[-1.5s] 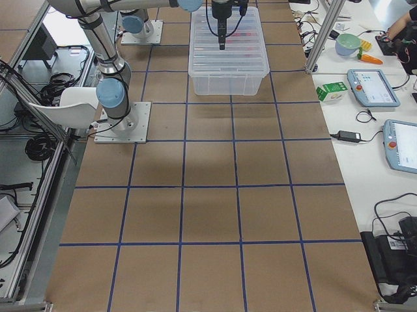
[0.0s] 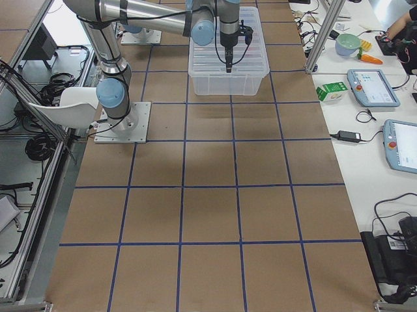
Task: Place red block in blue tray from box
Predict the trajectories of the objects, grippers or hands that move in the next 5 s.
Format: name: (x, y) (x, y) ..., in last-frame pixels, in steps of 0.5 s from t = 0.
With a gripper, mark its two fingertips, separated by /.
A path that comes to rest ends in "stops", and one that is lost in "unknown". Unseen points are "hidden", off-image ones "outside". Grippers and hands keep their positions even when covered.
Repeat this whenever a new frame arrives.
clear plastic box lid: (227, 40) (227, 40) (227, 40) (228, 45) (229, 50) (229, 56) (229, 62) (229, 66) (228, 69) stops
robot's left gripper: outside outside outside outside outside outside outside outside outside outside/(222, 1) (226, 4)/(228, 12)
robot's right gripper: (229, 62)/(229, 75) (231, 70)/(231, 82) (231, 73)/(232, 85) (233, 80)/(233, 91) (234, 88)/(235, 100) (234, 95)/(236, 108) (233, 103)/(236, 116) (232, 108)/(236, 122) (231, 113)/(234, 127) (231, 109)/(234, 123) (230, 84)/(232, 100)

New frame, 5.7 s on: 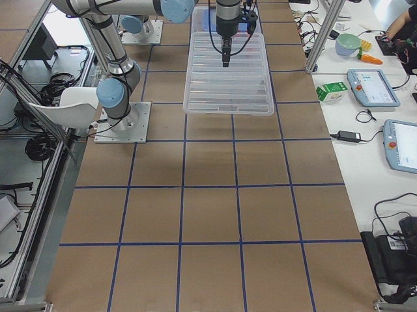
robot's left gripper: (228, 19)/(230, 27) (228, 26)/(229, 33) (226, 32)/(227, 39) (225, 36)/(226, 43) (226, 39)/(227, 42) (232, 26)/(232, 29) (236, 1)/(236, 4) outside (231, 3)/(231, 5) (231, 13)/(231, 15) (230, 16)/(230, 18)
robot's right gripper: (226, 52)/(226, 68) (225, 39)/(224, 53) (226, 42)/(224, 54) (226, 42)/(224, 54) (226, 42)/(224, 54) (225, 42)/(224, 54) (225, 42)/(224, 54) (225, 42)/(224, 54) (226, 43)/(225, 55) (228, 54)/(229, 68) (227, 76)/(229, 93)

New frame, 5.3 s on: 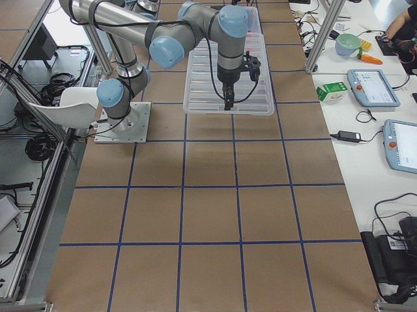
clear plastic box lid: (228, 72) (228, 72) (228, 71) (228, 71) (229, 63) (229, 53) (229, 46) (228, 42) stops
robot's left gripper: (229, 17)/(229, 19) (231, 6)/(231, 12) outside outside outside outside outside stops
robot's right gripper: (226, 91)/(228, 110) (222, 117)/(223, 135) (220, 120)/(221, 137) (221, 115)/(221, 132) (225, 104)/(224, 120) (228, 94)/(228, 109) (229, 83)/(229, 97) (230, 78)/(231, 92) (235, 73)/(236, 86) (229, 50)/(230, 64) (223, 37)/(224, 51)

